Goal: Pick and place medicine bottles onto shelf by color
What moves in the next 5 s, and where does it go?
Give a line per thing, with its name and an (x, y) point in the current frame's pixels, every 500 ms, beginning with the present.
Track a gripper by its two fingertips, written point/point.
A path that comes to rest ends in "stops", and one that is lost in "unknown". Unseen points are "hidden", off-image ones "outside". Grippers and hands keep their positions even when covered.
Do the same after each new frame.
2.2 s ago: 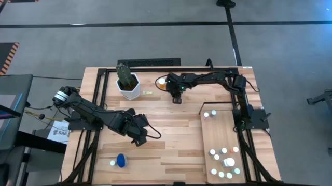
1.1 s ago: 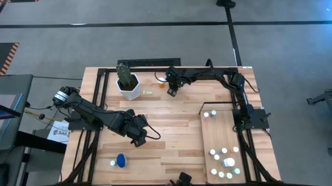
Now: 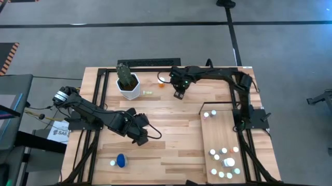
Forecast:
small yellow bottle: hidden hidden hidden (182, 123) (177, 126) (176, 128) (179, 126) (182, 116) (184, 105) stops
robot's left gripper: (143, 122)/(146, 129) (160, 114)/(162, 122) (175, 121)/(174, 131) (176, 123)/(175, 134) (175, 124)/(174, 130) (175, 126)/(174, 129) (176, 127)/(176, 130) (178, 106)/(179, 110) (181, 101)/(182, 105) stops
robot's right gripper: (178, 92)/(180, 89) (184, 103)/(185, 99) (185, 126)/(185, 121) (179, 130)/(179, 125) (179, 132)/(178, 127) (179, 132)/(178, 127) (185, 126)/(183, 116) (191, 117)/(187, 105) (187, 110)/(184, 97) (186, 110)/(184, 99) (186, 107)/(185, 102)

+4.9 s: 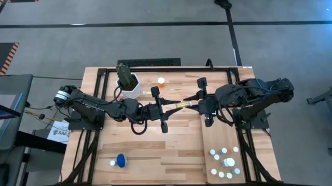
robot's left gripper: (181, 101)/(182, 105) (180, 99)/(183, 109) (178, 95)/(182, 107) (176, 97)/(180, 108) (176, 98)/(179, 108) (176, 98)/(179, 109) (176, 98)/(179, 109) (175, 101)/(178, 111) stops
robot's right gripper: (186, 107)/(185, 102) (189, 105)/(188, 99) (208, 94)/(209, 89) (222, 112)/(224, 108) (232, 121)/(235, 118) (231, 122)/(233, 119) (227, 125)/(230, 122) (233, 140)/(236, 137) (227, 145)/(229, 141) (227, 144)/(229, 140) (232, 142)/(232, 137)

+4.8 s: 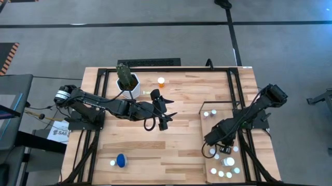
small white-capped bottle: (114, 163) (114, 163) (114, 163) (114, 163) (114, 163) (114, 163) hidden hidden hidden hidden (98, 161)
robot's left gripper: (174, 102)/(177, 112) (174, 102)/(177, 112) (174, 101)/(177, 112) (174, 101)/(177, 111) (147, 119)/(151, 127) (119, 142)/(126, 148) (112, 156)/(121, 158) (116, 157)/(125, 160) (109, 156)/(118, 158) (107, 154)/(116, 156) (106, 154)/(114, 156)
robot's right gripper: (231, 141)/(232, 137) (231, 141)/(232, 136) (235, 141)/(235, 132) (236, 141)/(236, 132) (208, 145)/(205, 136) (195, 136)/(193, 128) (197, 141)/(194, 132) (201, 147)/(196, 138) stops

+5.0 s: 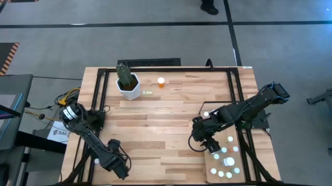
large blue-lidded bottle: hidden hidden hidden hidden hidden (141, 139) (141, 139) (142, 139) (144, 140) (148, 140) (151, 140)
robot's left gripper: (106, 154)/(115, 156) (117, 144)/(124, 149) (138, 136)/(144, 142) (134, 134)/(139, 141) (131, 140)/(136, 147) (128, 139)/(133, 144) (134, 134)/(138, 137) (135, 135)/(139, 136) (140, 138)/(145, 140) (143, 137)/(146, 138) (149, 139)/(150, 138)

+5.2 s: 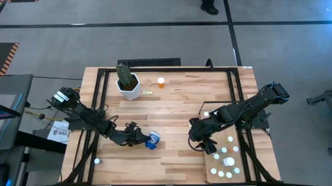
large blue-lidded bottle: (153, 141) (150, 152) (153, 152) (162, 141) (165, 138) (166, 137) (166, 136) (167, 134) (167, 125) (168, 116) (169, 116)
robot's left gripper: (149, 140)/(151, 139) (141, 162)/(145, 160) (149, 152)/(152, 150) (161, 139)/(162, 138) (162, 135)/(163, 134) (162, 136)/(163, 135) (163, 135)/(164, 134) (164, 132)/(164, 132) (165, 120)/(164, 119) (167, 115)/(165, 113) (168, 117)/(166, 115)
robot's right gripper: (196, 149)/(192, 140) (196, 149)/(192, 140) (196, 149)/(191, 140) (190, 150)/(184, 141) (182, 152)/(178, 143) (179, 150)/(176, 141) (177, 150)/(173, 141) (170, 147)/(165, 137) (183, 131)/(178, 121) (177, 119)/(173, 112) (173, 118)/(169, 112)

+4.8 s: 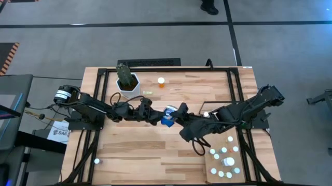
large blue-lidded bottle: (169, 116) (170, 116) (176, 113) (182, 114) (175, 119) (172, 115) (169, 110) (168, 108) (170, 112) (171, 119) (173, 127)
robot's left gripper: (167, 116)/(166, 115) (167, 117)/(166, 116) (168, 112)/(165, 115) (170, 109)/(169, 119) (172, 109)/(173, 120) (173, 109)/(174, 120) (168, 101)/(170, 113) (170, 103)/(172, 112) (173, 108)/(174, 114) (176, 118)/(176, 122) (176, 127)/(176, 131)
robot's right gripper: (174, 118)/(170, 112) (173, 116)/(171, 114) (179, 114)/(178, 110) (185, 117)/(185, 111) (177, 121)/(177, 114) (176, 115)/(175, 107) (172, 108)/(172, 100) (170, 111)/(169, 103) (173, 116)/(173, 107) (187, 121)/(188, 111) (181, 132)/(181, 122)

